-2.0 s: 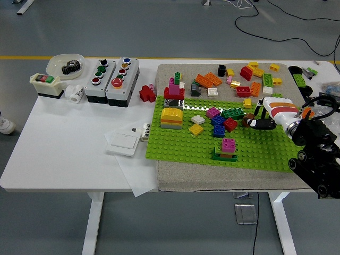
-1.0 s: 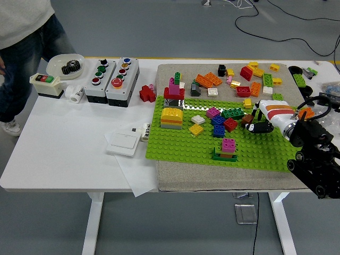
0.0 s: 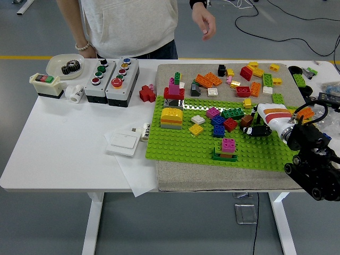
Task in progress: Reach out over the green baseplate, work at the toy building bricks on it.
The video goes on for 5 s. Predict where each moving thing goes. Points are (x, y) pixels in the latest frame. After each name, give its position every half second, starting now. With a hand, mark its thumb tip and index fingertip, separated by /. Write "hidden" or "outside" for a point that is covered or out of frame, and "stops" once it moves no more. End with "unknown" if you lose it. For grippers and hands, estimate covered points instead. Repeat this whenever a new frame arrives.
brown toy brick: (246, 122) (247, 120) (250, 118) (254, 113) (252, 108) (247, 110) (257, 115) (262, 119) (257, 122) (254, 131) (244, 130)
white and black robot hand: (241, 129)/(250, 118) (243, 126)/(252, 117) (246, 125)/(254, 115) (249, 119)/(258, 109) (248, 112)/(258, 103) (243, 113)/(252, 106) (255, 118)/(263, 112) (260, 121)/(268, 116) (255, 124)/(260, 116) (252, 133)/(258, 126) (242, 133)/(248, 124)
human hand with bead bracelet on the left: (96, 59)/(92, 64) (121, 49)/(118, 54) (137, 46)/(135, 51) (159, 70)/(156, 79) (163, 95)/(154, 107) (162, 98)/(153, 110) (159, 88)/(152, 98) (145, 52)/(144, 60) (123, 53)/(119, 59) (119, 57)/(111, 62) (118, 56)/(112, 62)
human hand with black watch on the right: (205, 31)/(205, 40) (232, 68)/(237, 76) (261, 87)/(269, 94) (304, 105)/(314, 113) (297, 100)/(308, 107) (295, 100)/(306, 104) (294, 95)/(305, 99) (276, 72)/(288, 77) (217, 59)/(228, 65) (198, 63)/(209, 71) (196, 63)/(209, 71)

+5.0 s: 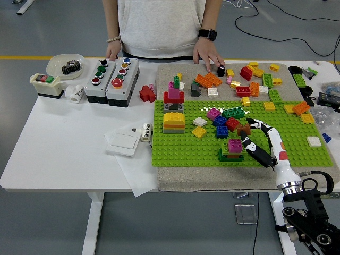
brown toy brick: (244, 130) (237, 134) (235, 136) (234, 138) (236, 140) (235, 141) stops
white and black robot hand: (242, 133)/(248, 124) (234, 137)/(241, 129) (232, 139)/(239, 131) (232, 141)/(239, 132) (233, 143)/(240, 133) (231, 144)/(238, 134) (231, 145)/(238, 134) (229, 145)/(235, 134) (229, 146)/(236, 134) (227, 142)/(231, 131) (226, 140)/(230, 129)

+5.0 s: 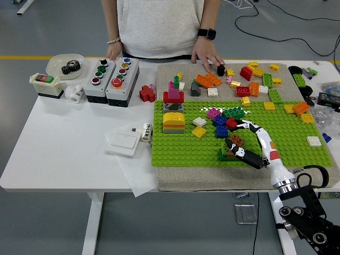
black toy brick: (222, 71) (222, 71) (221, 71) (220, 71) (216, 72) (216, 72) (213, 66) (211, 62) (213, 64) (212, 63) hidden
white and black robot hand: (226, 140)/(230, 129) (236, 121)/(241, 105) (247, 119)/(239, 109) (219, 169)/(210, 158) (197, 197)/(184, 183) (197, 181)/(186, 165) (204, 159)/(195, 145) (209, 150)/(201, 138) (216, 156)/(207, 143) (223, 156)/(215, 143) (225, 155)/(218, 142)
human hand with black watch on the right: (194, 63)/(208, 71) (194, 63)/(208, 71) (196, 63)/(209, 72) (199, 63)/(208, 72) (192, 63)/(204, 72) (210, 66)/(222, 68) (207, 66)/(218, 66) (206, 64)/(215, 65) (212, 60)/(216, 68) (210, 57)/(214, 64) (204, 47)/(208, 50)

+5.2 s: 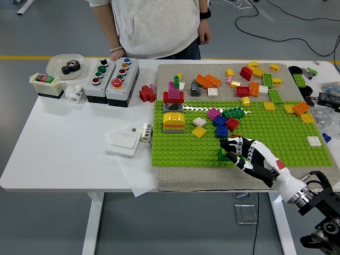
black toy brick: hidden hidden (217, 35) (223, 38) (241, 46) hidden hidden hidden hidden hidden hidden
white and black robot hand: (226, 154)/(219, 141) (228, 152)/(221, 140) (229, 153)/(222, 140) (226, 150)/(220, 132) (218, 141)/(218, 115) (212, 148)/(211, 126) (214, 146)/(214, 126) (216, 143)/(217, 125) (219, 142)/(221, 124) (221, 141)/(224, 126) (224, 146)/(226, 134)
human hand with bead bracelet on the left: (120, 58)/(111, 62) (120, 58)/(111, 62) (119, 58)/(111, 62) (121, 58)/(112, 62) (133, 58)/(122, 61) (169, 58)/(159, 60) (180, 60)/(172, 61) stops
human hand with black watch on the right: (201, 43)/(205, 44) (208, 42)/(214, 43) (212, 36)/(218, 40) (221, 39)/(223, 45) (246, 49)/(247, 54) (258, 58)/(264, 61) (264, 58)/(269, 61) outside outside outside outside

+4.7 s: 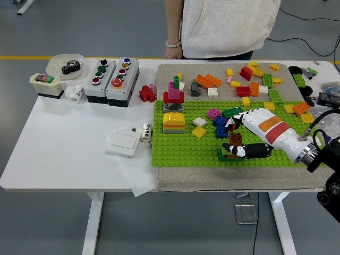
black toy brick: hidden hidden hidden hidden (231, 7) (225, 24) (219, 42) (220, 43) (226, 43) (225, 55) (223, 71)
white and black robot hand: (223, 145)/(225, 132) (225, 148)/(227, 136) (228, 149)/(230, 139) (227, 150)/(228, 141) (225, 152)/(226, 143) (224, 153)/(224, 144) (223, 153)/(223, 144) (223, 149)/(224, 139) (226, 147)/(227, 137) (226, 148)/(227, 138) (226, 139)/(227, 129)
human hand with bead bracelet on the left: (178, 59)/(169, 61) (177, 59)/(169, 61) (175, 59)/(167, 61) (159, 58)/(152, 61) (144, 59)/(138, 61) (138, 60)/(132, 62) (137, 60)/(132, 63) (138, 60)/(133, 62) (140, 58)/(135, 61) (140, 52)/(138, 56) (131, 39)/(130, 43)
human hand with black watch on the right: outside outside outside outside (229, 4)/(227, 14) (223, 24)/(224, 31) (216, 44)/(220, 49) (217, 44)/(221, 49) (219, 46)/(228, 49) (212, 59)/(227, 63) (212, 74)/(228, 77)

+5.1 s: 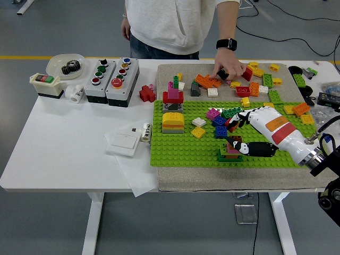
black toy brick: (223, 74) (245, 86) (256, 124) stops
white and black robot hand: (226, 138)/(227, 127) (240, 94)/(243, 66) (263, 71)/(265, 53) (273, 69)/(276, 54) (278, 68)/(281, 55) (292, 81)/(284, 60) (295, 85)/(285, 65) (280, 83)/(283, 71) (266, 105)/(271, 84) (252, 125)/(249, 102) (249, 131)/(244, 107)
human hand with bead bracelet on the left: (129, 36)/(129, 41) (117, 29)/(114, 35) (120, 27)/(118, 31) (79, 30)/(79, 33) outside outside outside outside outside outside outside
human hand with black watch on the right: (211, 77)/(228, 80) (237, 86)/(251, 90) (248, 115)/(269, 120) (129, 45)/(135, 48) (78, 38)/(82, 40) outside outside outside outside outside outside

